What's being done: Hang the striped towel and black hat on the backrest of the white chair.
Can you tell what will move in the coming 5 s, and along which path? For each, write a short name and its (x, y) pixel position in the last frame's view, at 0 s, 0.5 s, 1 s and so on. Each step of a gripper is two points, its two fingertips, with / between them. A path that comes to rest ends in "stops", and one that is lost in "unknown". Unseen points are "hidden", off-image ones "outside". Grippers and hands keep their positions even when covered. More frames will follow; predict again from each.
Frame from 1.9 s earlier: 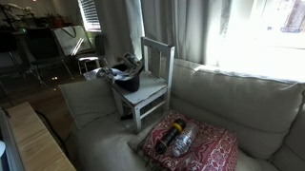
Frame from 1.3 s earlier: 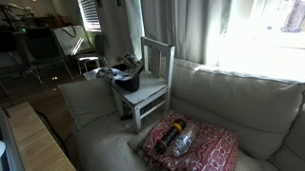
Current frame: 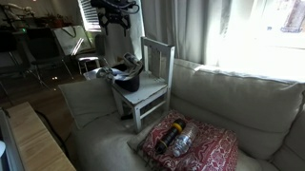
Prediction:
striped towel: (125, 69) (125, 69) (125, 69) (125, 71) (125, 70) (128, 56) (131, 42) (135, 31) (140, 23) (155, 9) (160, 21)
gripper: (125, 36)/(108, 35) (131, 48)/(115, 48) (131, 56)/(117, 55) (128, 59)/(123, 58) (128, 57)/(127, 57) (129, 36)/(128, 36) (125, 5)/(125, 5) outside outside outside outside

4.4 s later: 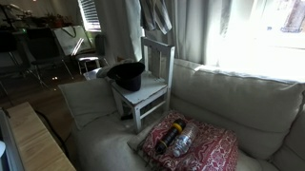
striped towel: (154, 7) (159, 19) (163, 31) (158, 37) (154, 41) (153, 49) stops
gripper: outside outside (158, 1)/(157, 2) (139, 17)/(138, 17) (135, 24)/(132, 25) (140, 22)/(127, 23) (156, 21)/(136, 24) (156, 24)/(135, 26) (145, 61)/(126, 55) (143, 81)/(126, 73) (143, 83)/(130, 77)

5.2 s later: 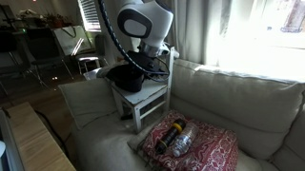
black hat: (126, 77) (128, 79) (129, 81) (136, 74) (143, 66) (160, 61) (182, 59) (190, 55) (178, 54) (168, 56) (164, 58)
gripper: (142, 82)/(133, 78) (142, 76)/(142, 75) (141, 68)/(141, 68) (144, 57)/(144, 56) (154, 42)/(153, 42) (158, 41)/(157, 40) (187, 31)/(186, 31) (188, 31)/(188, 31) (176, 31)/(175, 31) (159, 35)/(159, 35) (153, 39)/(150, 40)

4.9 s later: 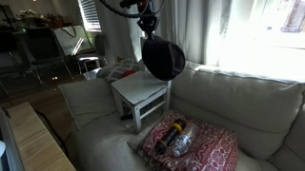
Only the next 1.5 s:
gripper: (153, 39)/(151, 39) (155, 40)/(146, 40) (161, 29)/(146, 30) outside

